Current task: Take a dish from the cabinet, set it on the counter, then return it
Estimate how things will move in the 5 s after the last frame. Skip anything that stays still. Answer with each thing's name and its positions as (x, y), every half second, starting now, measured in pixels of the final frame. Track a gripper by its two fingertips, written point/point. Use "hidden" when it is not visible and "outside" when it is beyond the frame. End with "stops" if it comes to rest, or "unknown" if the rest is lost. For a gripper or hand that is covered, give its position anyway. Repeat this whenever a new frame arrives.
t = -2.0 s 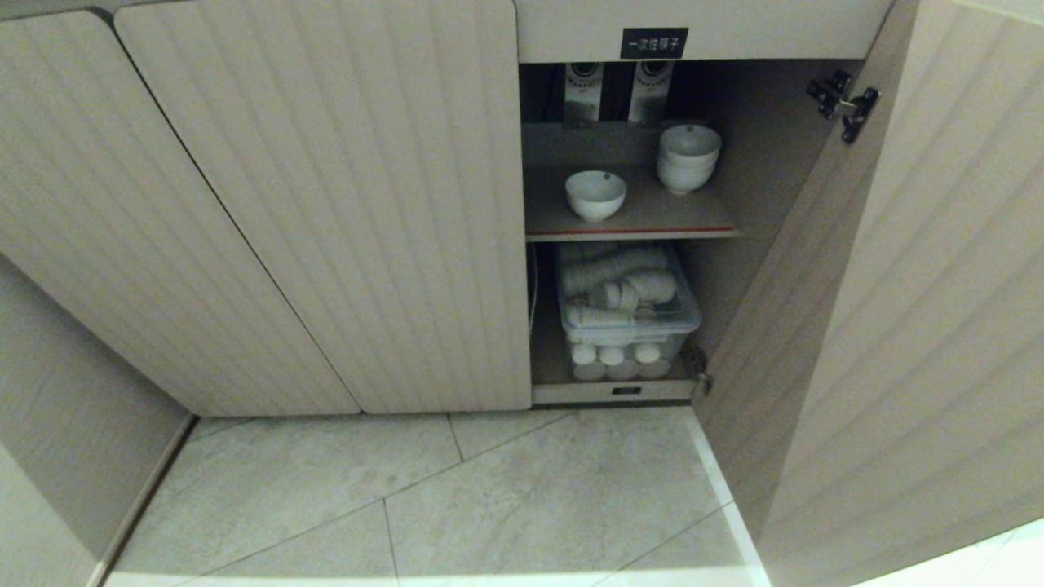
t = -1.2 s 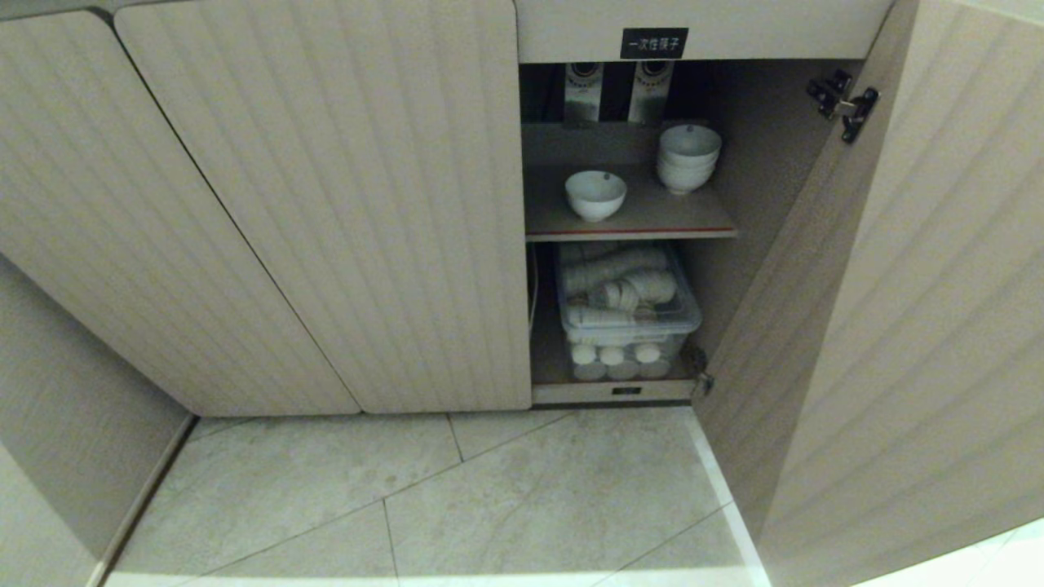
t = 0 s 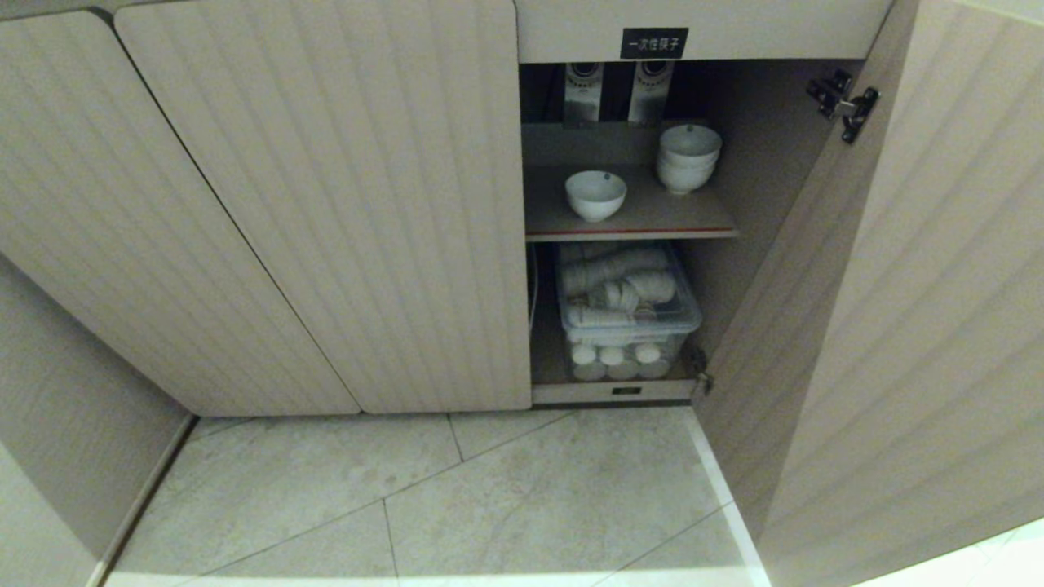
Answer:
white ceramic bowl: (595, 196) (595, 196) (595, 196) (628, 196) (666, 196) (684, 195) (680, 194) (680, 194) (690, 213) (710, 246) (740, 286)

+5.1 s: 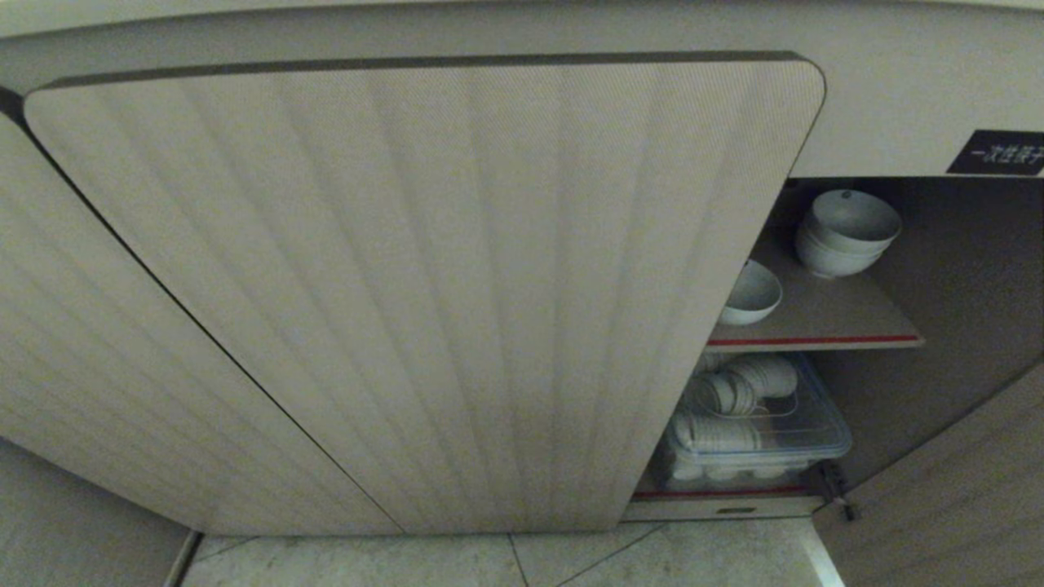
robot's right gripper: outside outside outside outside outside outside outside (939, 517)/(942, 516) (869, 482)/(872, 482) (864, 430)/(867, 430) (862, 405)/(865, 406)

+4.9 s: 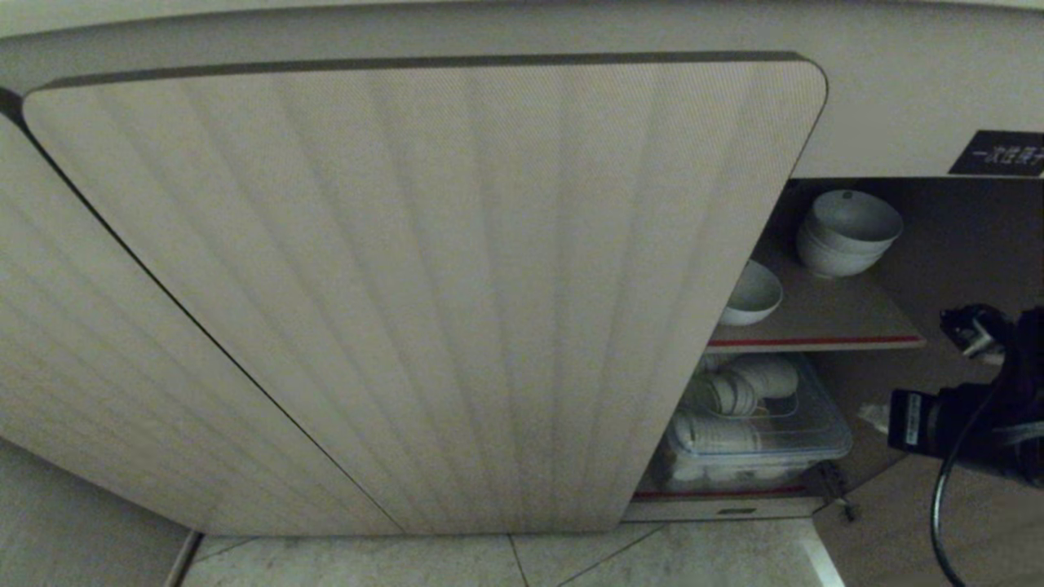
robot's right gripper: (865, 412)/(868, 413) (854, 384)/(857, 384) (850, 352)/(853, 352) (848, 344)/(851, 343) (841, 338)/(844, 338) (838, 331)/(840, 331) (837, 329)/(840, 329) (818, 329)/(860, 327) (809, 329)/(874, 326) (805, 325)/(878, 325) (796, 320)/(869, 329)

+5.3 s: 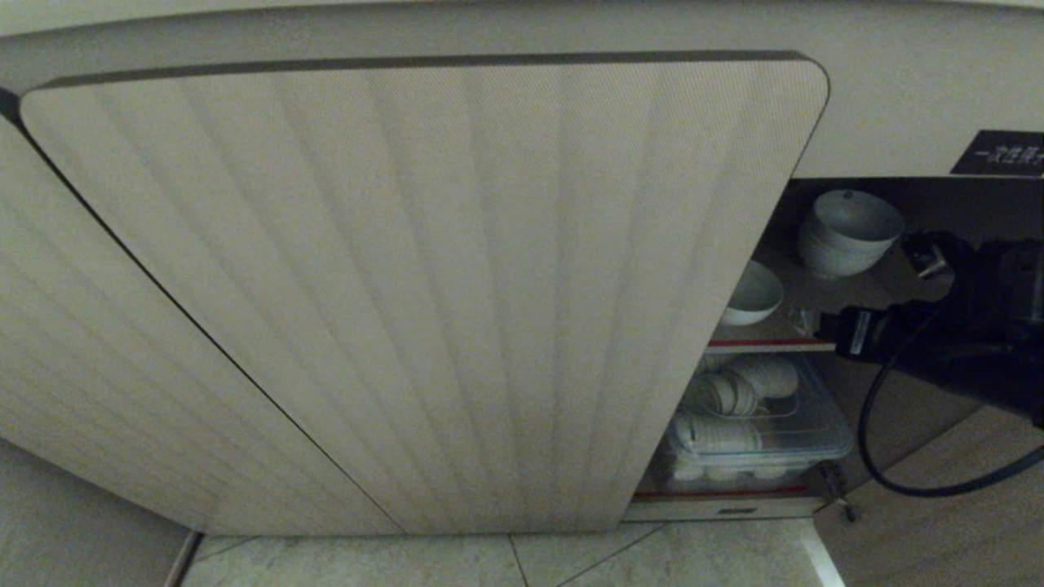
robot's right gripper: (786, 313)/(858, 322) (761, 302)/(830, 309) (754, 303)/(822, 308) (747, 300)/(814, 305) (740, 299)/(806, 305) (737, 299)/(802, 305) (732, 300)/(796, 307) (730, 301)/(794, 307) (726, 291)/(789, 299) (723, 286)/(785, 294) (724, 288)/(780, 295)

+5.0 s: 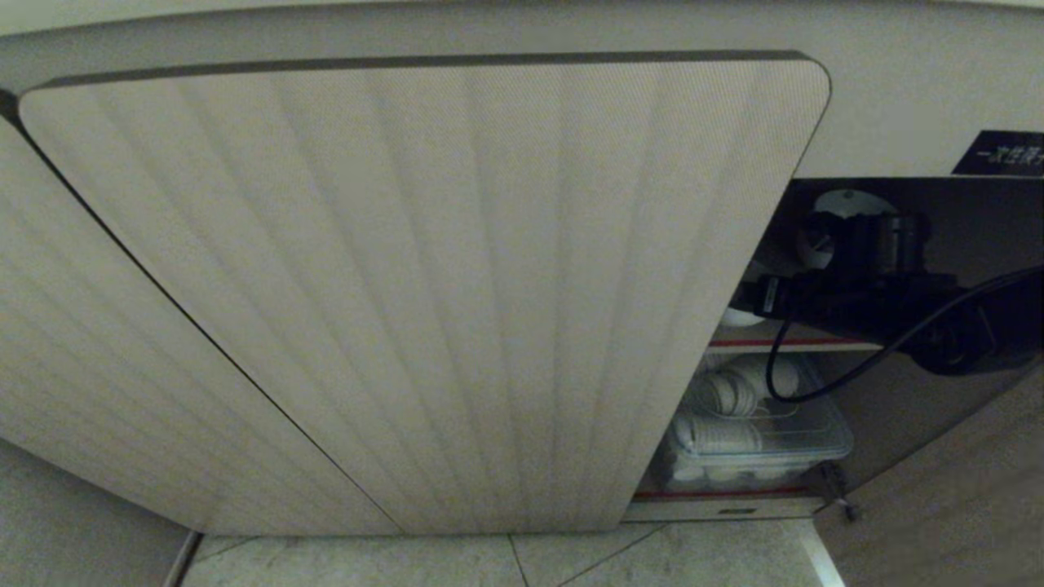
white ceramic bowl: (744, 292) (740, 290) (729, 285) (730, 285) (736, 288) (742, 300) (746, 314) (749, 320) (751, 326) (754, 335) (757, 357)
robot's right gripper: (724, 288)/(780, 295) (747, 285)/(755, 286) (754, 284)/(758, 285) (756, 287)/(759, 287) (763, 287)/(767, 287) (770, 303)/(773, 303) (773, 319)/(777, 320) (776, 327)/(780, 328) (779, 329)/(783, 330) (784, 336)/(788, 336) (791, 360)/(795, 360)

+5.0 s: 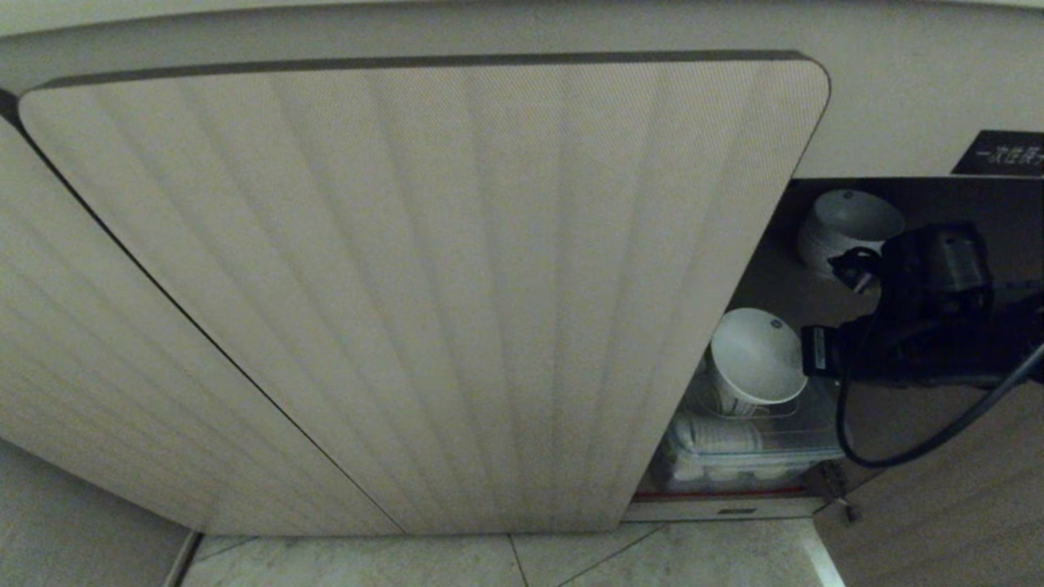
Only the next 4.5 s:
white ceramic bowl: (757, 357) (763, 381) (770, 406) (780, 424) (793, 443) (807, 465) (819, 491) (845, 519) (877, 550) (893, 562)
robot's right gripper: (791, 360)/(795, 360) (797, 383)/(801, 383) (805, 408)/(809, 409) (814, 428)/(818, 428) (829, 443)/(833, 443) (846, 462)/(850, 463) (856, 486)/(861, 486) (884, 504)/(888, 504) (928, 553)/(934, 552) (942, 560)/(947, 560)

